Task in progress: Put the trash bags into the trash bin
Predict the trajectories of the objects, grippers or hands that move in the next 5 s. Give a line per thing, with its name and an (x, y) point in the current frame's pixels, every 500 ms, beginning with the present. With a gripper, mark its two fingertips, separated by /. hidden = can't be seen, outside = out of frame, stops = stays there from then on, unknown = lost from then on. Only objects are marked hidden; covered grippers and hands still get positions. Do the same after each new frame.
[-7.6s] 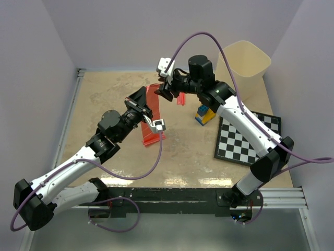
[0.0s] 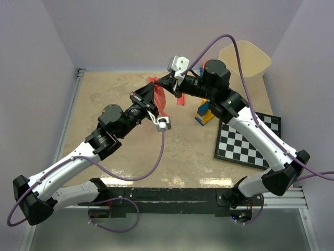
unrolled red trash bag: (159, 98) (159, 109) (160, 119) (159, 119) (158, 118) (148, 116) (146, 104) (157, 102) (164, 103) (164, 105) (164, 107)
robot's left gripper: (154, 83)/(154, 83) (154, 85)/(154, 85) (158, 87)/(158, 87) (155, 93)/(155, 93) (157, 99)/(157, 99) (148, 94)/(148, 94) (129, 61)/(141, 73) (130, 83)/(133, 85) (156, 87)/(160, 92) (162, 89)/(164, 92) (163, 91)/(163, 91)
robot's right gripper: (155, 82)/(155, 81) (153, 94)/(153, 94) (154, 100)/(154, 100) (151, 95)/(151, 95) (154, 91)/(154, 91) (151, 93)/(151, 93) (157, 86)/(158, 86) (163, 91)/(163, 91) (161, 96)/(162, 96) stops

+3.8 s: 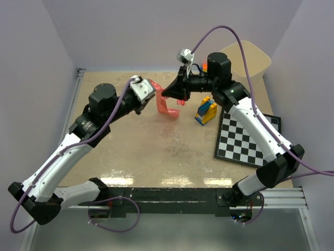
robot's left gripper: (152, 90)/(155, 93) (159, 86)/(163, 92) (163, 91)/(163, 91) (160, 90)/(160, 90) (159, 90)/(163, 98) (163, 93)/(165, 99) (162, 94)/(164, 99) (160, 94)/(162, 101) (158, 92)/(161, 100) (164, 98)/(164, 100) (159, 97)/(159, 97)
robot's right gripper: (162, 93)/(162, 93) (161, 97)/(161, 97) (161, 98)/(161, 98) (162, 100)/(162, 99) (162, 98)/(163, 98) (159, 98)/(159, 97) (160, 98)/(160, 97) (160, 100)/(160, 99) (160, 102)/(160, 101) (161, 101)/(161, 101) (170, 101)/(170, 93)

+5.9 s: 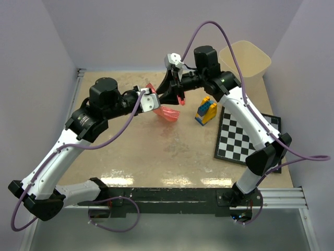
robot's left gripper: (156, 96)/(156, 96) (153, 92)/(153, 92) (153, 93)/(153, 95) (156, 94)/(156, 95) (157, 94)/(157, 94) (144, 92)/(144, 92) (156, 91)/(161, 105) (164, 95)/(166, 103) (163, 93)/(165, 105) (159, 95)/(160, 103) (162, 99)/(162, 102)
robot's right gripper: (155, 102)/(154, 94) (154, 94)/(154, 94) (156, 94)/(156, 93) (156, 93)/(156, 93) (157, 94)/(157, 94) (166, 93)/(166, 93) (166, 95)/(166, 95) (164, 97)/(164, 96) (164, 96)/(164, 96) (163, 99)/(163, 99) (161, 100)/(161, 100)

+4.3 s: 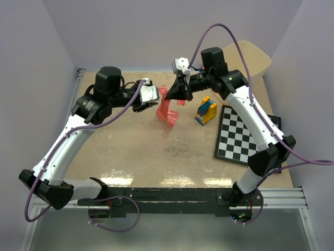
robot's left gripper: (157, 93)/(158, 103) (161, 97)/(162, 104) (161, 100)/(161, 100) (154, 98)/(154, 98) (161, 101)/(162, 107) (165, 102)/(165, 103) (159, 97)/(159, 97) (156, 86)/(160, 93) (161, 87)/(164, 92) (160, 83)/(163, 86) (161, 81)/(164, 85)

